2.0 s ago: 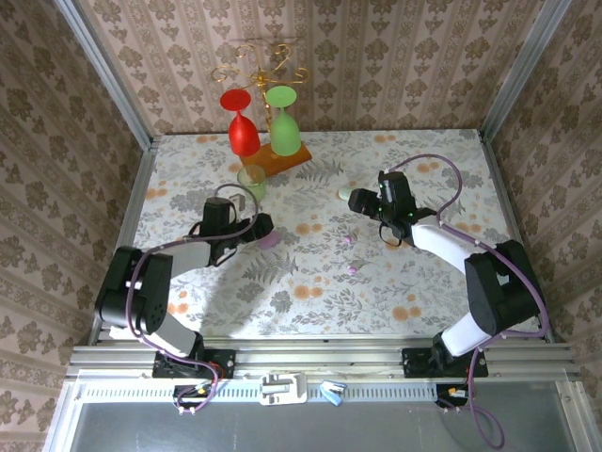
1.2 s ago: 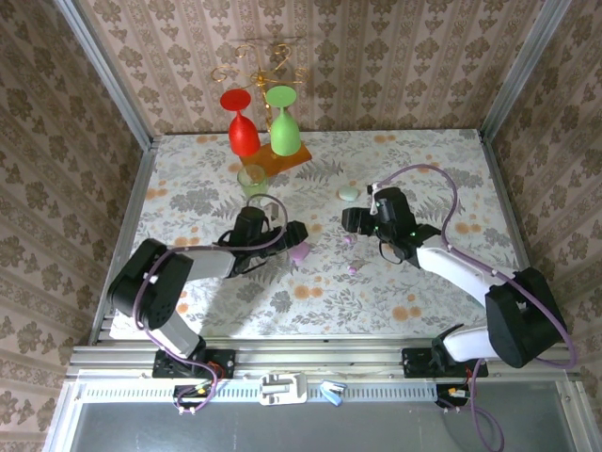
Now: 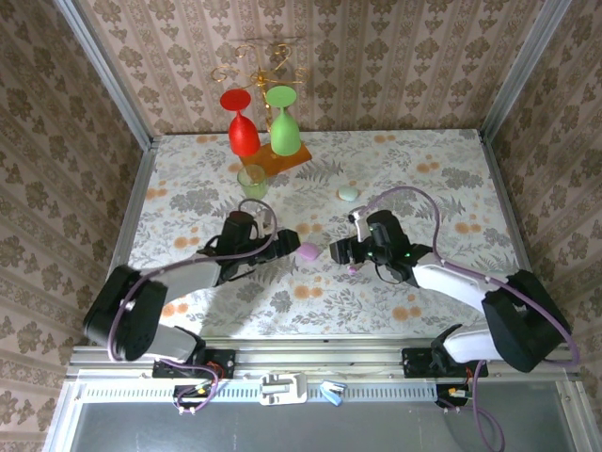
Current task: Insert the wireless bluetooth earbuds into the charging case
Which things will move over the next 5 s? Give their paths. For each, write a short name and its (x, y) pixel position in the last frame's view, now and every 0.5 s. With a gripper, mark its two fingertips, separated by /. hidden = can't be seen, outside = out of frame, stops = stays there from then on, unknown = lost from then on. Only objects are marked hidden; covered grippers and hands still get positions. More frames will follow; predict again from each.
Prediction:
purple charging case: (309, 251) (306, 251) (305, 252) (309, 244) (315, 231) (315, 234) (315, 241) stops
robot's left gripper: (282, 248)/(300, 241) (255, 244)/(276, 237) (255, 245)/(276, 238) (261, 233)/(284, 234) (282, 212)/(302, 236) (309, 232)/(313, 261) (314, 241)/(313, 262) (315, 244)/(314, 259) stops
robot's right gripper: (332, 246)/(353, 238) (302, 260)/(316, 246) (305, 260)/(313, 251) (308, 253)/(314, 245) (321, 239)/(325, 230) (317, 248)/(319, 238) (319, 255)/(320, 245) stops

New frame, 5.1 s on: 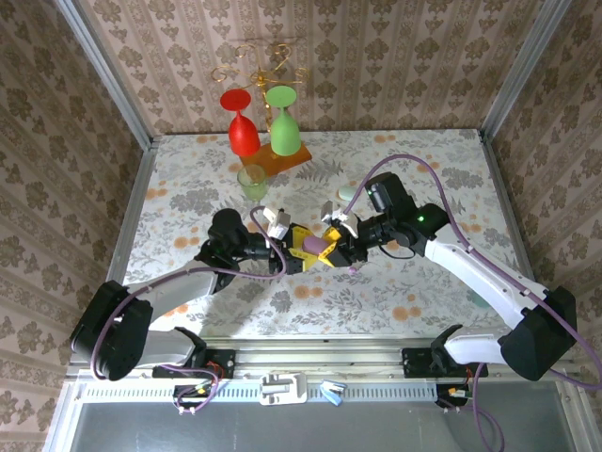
robot's right gripper: (320, 257)/(321, 247) (320, 254)/(321, 244) (320, 254)/(321, 244) (320, 253)/(321, 243) (320, 255)/(321, 244) (321, 256)/(322, 246) (320, 255)/(321, 244) (321, 254)/(323, 237) (323, 240)/(328, 222) (324, 238)/(332, 214) (324, 243)/(331, 216)

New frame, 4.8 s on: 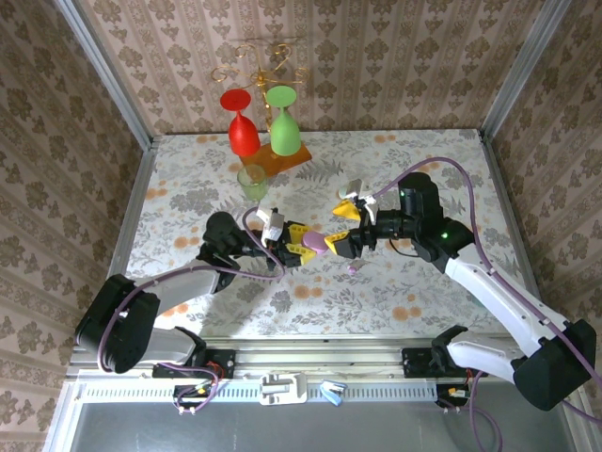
purple charging case: (315, 241) (315, 237) (315, 235) (313, 234) (314, 232) stops
robot's left gripper: (316, 239)/(315, 251) (315, 235)/(314, 247) (315, 234)/(314, 245) (314, 232)/(313, 243) (314, 234)/(313, 245) (314, 233)/(313, 245) (314, 226)/(313, 251) (315, 232)/(314, 250) (315, 235)/(314, 249) (315, 237)/(314, 248) (313, 230)/(314, 241)
robot's right gripper: (326, 238)/(334, 213) (318, 250)/(324, 222) (319, 243)/(326, 223) (321, 233)/(327, 219) (322, 228)/(325, 221) (322, 227)/(322, 226) (325, 223)/(325, 222) (322, 224)/(323, 222) (321, 228)/(321, 227) (321, 229)/(322, 226) (323, 230)/(334, 206)

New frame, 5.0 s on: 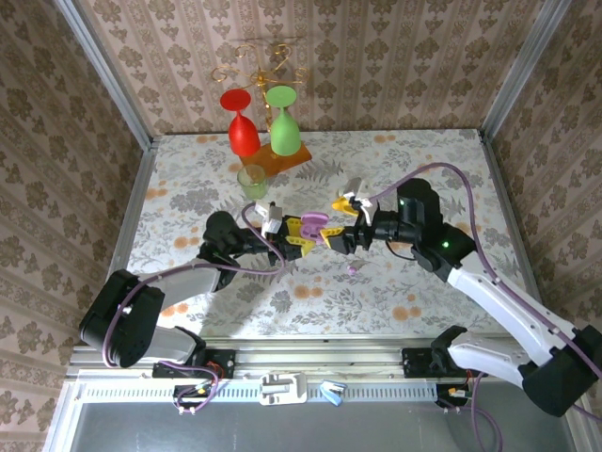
purple charging case: (314, 227) (310, 222) (308, 221) (307, 221) stops
robot's left gripper: (313, 230)/(314, 241) (308, 223)/(310, 235) (308, 223)/(310, 235) (306, 223)/(308, 235) stops
robot's right gripper: (322, 230)/(333, 206) (364, 208)/(385, 204) (354, 246)/(369, 248) (342, 230)/(350, 229) (345, 238)/(351, 234) (344, 237)/(349, 233) (345, 239)/(349, 234) (345, 240)/(350, 234) (346, 239)/(349, 236) (344, 228)/(347, 228) (342, 227)/(344, 228)

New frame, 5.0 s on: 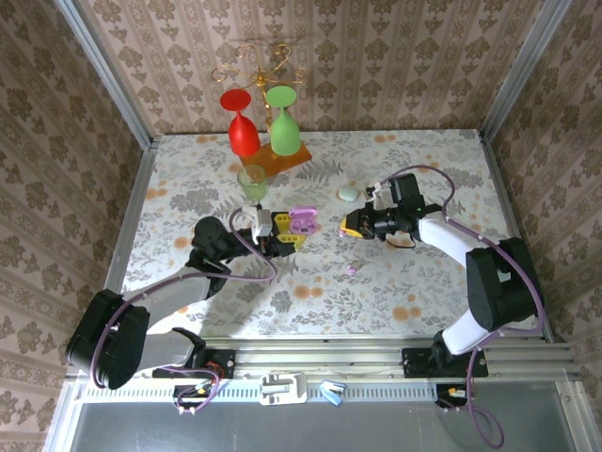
purple charging case: (303, 221) (303, 222) (305, 218) (303, 211) (303, 208) (303, 208) (304, 207) (303, 206) stops
purple earbud: (341, 233) (338, 225) (338, 218) (318, 214) (305, 210) (303, 211) (303, 211) (305, 209) stops
robot's left gripper: (302, 223)/(305, 235) (303, 224)/(305, 235) (303, 220)/(307, 231) (300, 210)/(306, 220) (302, 209)/(308, 219) (304, 208)/(310, 218) (304, 209)/(310, 219) (305, 209)/(311, 219) (301, 206)/(307, 216) stops
robot's right gripper: (342, 226)/(343, 228) (340, 218)/(341, 219) (340, 211)/(340, 212) (312, 204)/(312, 205) (307, 204)/(307, 205) (304, 207)/(304, 207) (302, 208)/(305, 209) (304, 206)/(311, 208) (341, 212)/(352, 213) (354, 261)/(365, 268) (345, 266)/(355, 274)

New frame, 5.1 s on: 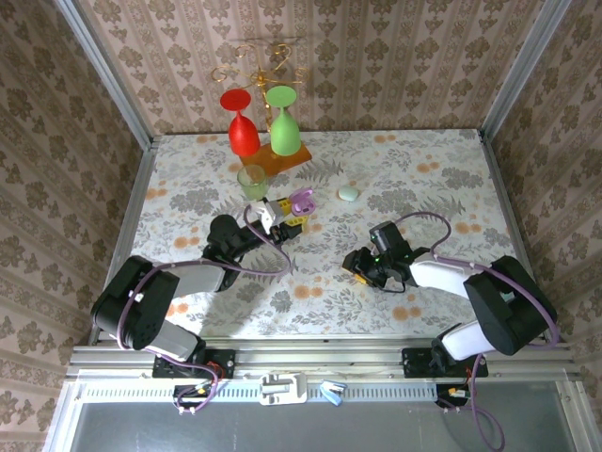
purple charging case: (302, 202) (301, 203) (300, 205) (300, 205) (300, 205) (300, 204) (300, 205) (302, 208) (306, 218) stops
purple earbud: (307, 206) (307, 207) (306, 209) (305, 209) (305, 208) (305, 208) (305, 208) (307, 212) (310, 223) stops
purple earbud: hidden (341, 264) (341, 263) (339, 262) (337, 261) (337, 260) (341, 251) (330, 222) (314, 220) (311, 222) (309, 223)
robot's left gripper: (301, 204)/(307, 214) (300, 205)/(306, 215) (299, 206)/(305, 216) (298, 206)/(305, 216) (298, 206)/(304, 216) (298, 206)/(304, 216) (298, 206)/(304, 215) (300, 211)/(305, 221) (304, 220)/(308, 230) stops
robot's right gripper: (344, 267)/(355, 275) (339, 256)/(347, 262) (340, 255)/(346, 258) (341, 259)/(346, 262) (338, 256)/(342, 259) (337, 256)/(339, 257) (346, 248)/(348, 249) (333, 220)/(336, 219) (319, 215)/(322, 214) (315, 221)/(318, 219) (317, 222)/(319, 220)

